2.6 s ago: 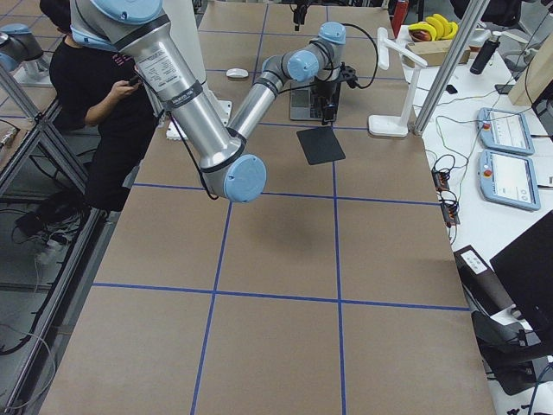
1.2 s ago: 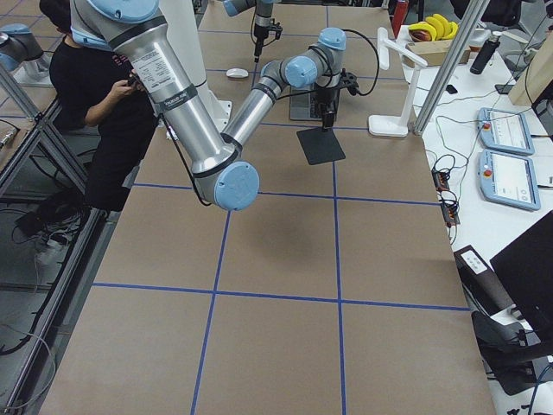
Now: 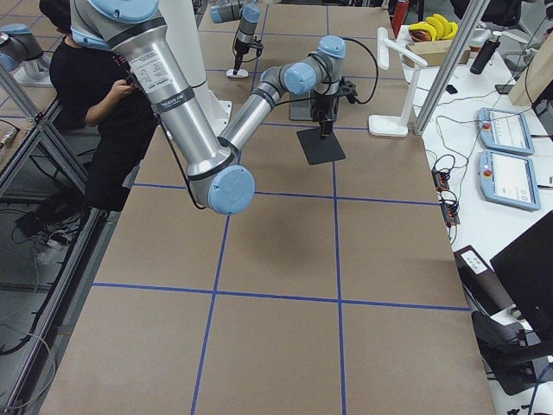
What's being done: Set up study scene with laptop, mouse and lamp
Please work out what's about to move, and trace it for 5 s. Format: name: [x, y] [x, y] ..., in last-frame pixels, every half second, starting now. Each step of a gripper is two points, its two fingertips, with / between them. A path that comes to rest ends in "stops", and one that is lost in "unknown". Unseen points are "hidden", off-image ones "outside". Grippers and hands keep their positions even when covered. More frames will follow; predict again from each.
white computer mouse: [238, 73] [238, 73] [238, 73] [238, 73] [239, 73] [240, 72] [245, 70] [252, 68] hidden hidden hidden
robot's left gripper: [235, 65]/[233, 74] [234, 66]/[232, 75] [234, 68]/[231, 76] [234, 70]/[231, 76] [234, 70]/[232, 76] [237, 68]/[235, 74] [242, 68]/[239, 73] [248, 66]/[246, 70] [257, 70]/[255, 74] [267, 80]/[264, 84] [275, 91]/[273, 96]

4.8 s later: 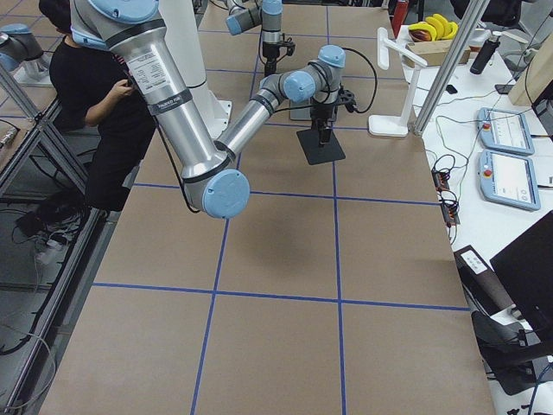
white computer mouse: hidden hidden hidden [302, 114] [318, 118] [321, 123] [317, 127] [313, 131] hidden hidden hidden
robot's left gripper: [271, 85]/[269, 90] [280, 98]/[277, 103] [291, 108]/[289, 114] [307, 116]/[306, 123] [318, 116]/[317, 123] [319, 118]/[319, 126] [320, 120]/[321, 128] [320, 118]/[321, 128] [309, 106]/[309, 115] [301, 68]/[297, 76] [312, 30]/[305, 37]
robot's right gripper: [313, 131]/[320, 148] [313, 134]/[320, 151] [313, 134]/[320, 151] [313, 135]/[320, 151] [313, 135]/[320, 151] [313, 134]/[320, 151] [313, 134]/[320, 151] [313, 135]/[320, 151] [318, 136]/[324, 153] [329, 149]/[334, 169] [336, 185]/[339, 209]

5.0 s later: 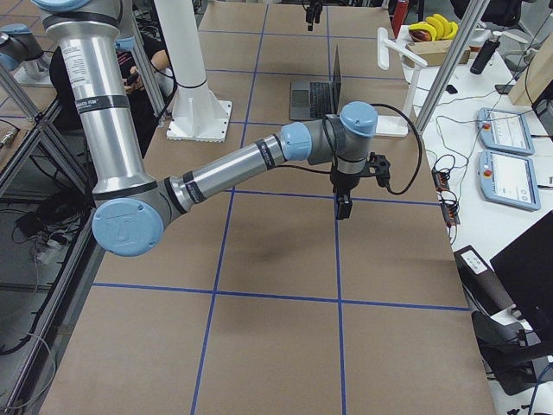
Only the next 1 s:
robot's left gripper: [313, 27]/[306, 35] [328, 3]/[323, 9] outside/[317, 3]
robot's right gripper: [336, 189]/[339, 213] [331, 216]/[333, 243] [329, 218]/[331, 245]

